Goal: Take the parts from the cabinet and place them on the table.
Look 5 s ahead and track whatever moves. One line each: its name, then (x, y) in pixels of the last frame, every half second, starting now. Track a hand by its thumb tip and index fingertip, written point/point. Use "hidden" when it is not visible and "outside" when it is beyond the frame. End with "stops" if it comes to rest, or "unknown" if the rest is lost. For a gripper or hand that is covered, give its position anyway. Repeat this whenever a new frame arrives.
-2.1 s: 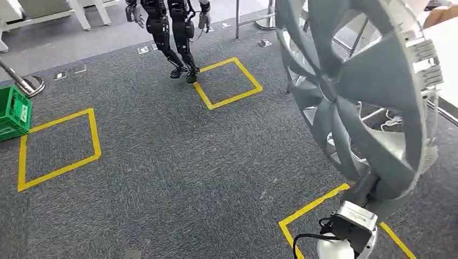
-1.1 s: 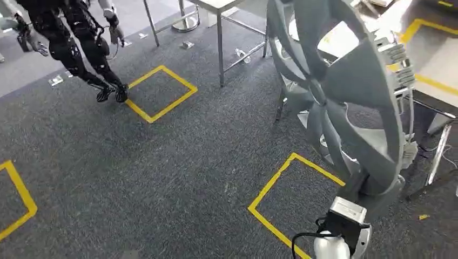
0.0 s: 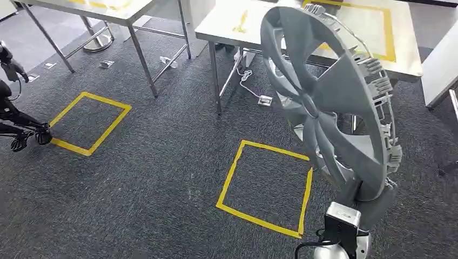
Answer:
silver plastic hubcap: (328, 102) (324, 103) (327, 95) (330, 95) (331, 95) (328, 96) (325, 95) (323, 94) (320, 95) (317, 96) (315, 97)
right robot hand: (355, 180)/(374, 167) (354, 178)/(372, 167) (357, 169)/(374, 160) (358, 169)/(375, 160) (359, 169)/(376, 160) (356, 167)/(373, 159) (355, 166)/(372, 157) (353, 165)/(370, 156) (351, 165)/(368, 155) (349, 165)/(366, 155) (346, 165)/(364, 155)

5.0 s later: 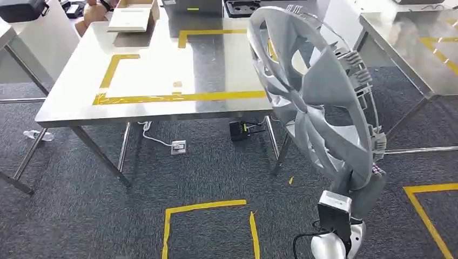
silver plastic hubcap: (315, 97) (301, 99) (288, 101) (274, 103) (270, 106) (265, 109) (260, 112) (251, 120) (250, 122) (248, 127) (245, 133)
right robot hand: (346, 165)/(364, 155) (335, 163)/(353, 152) (323, 161)/(342, 149) (312, 159)/(331, 146) (299, 153)/(315, 138) (286, 147)/(299, 130) (273, 142)/(283, 122) (260, 145)/(262, 119) (255, 151)/(258, 114) (263, 144)/(273, 104) (274, 134)/(291, 93)

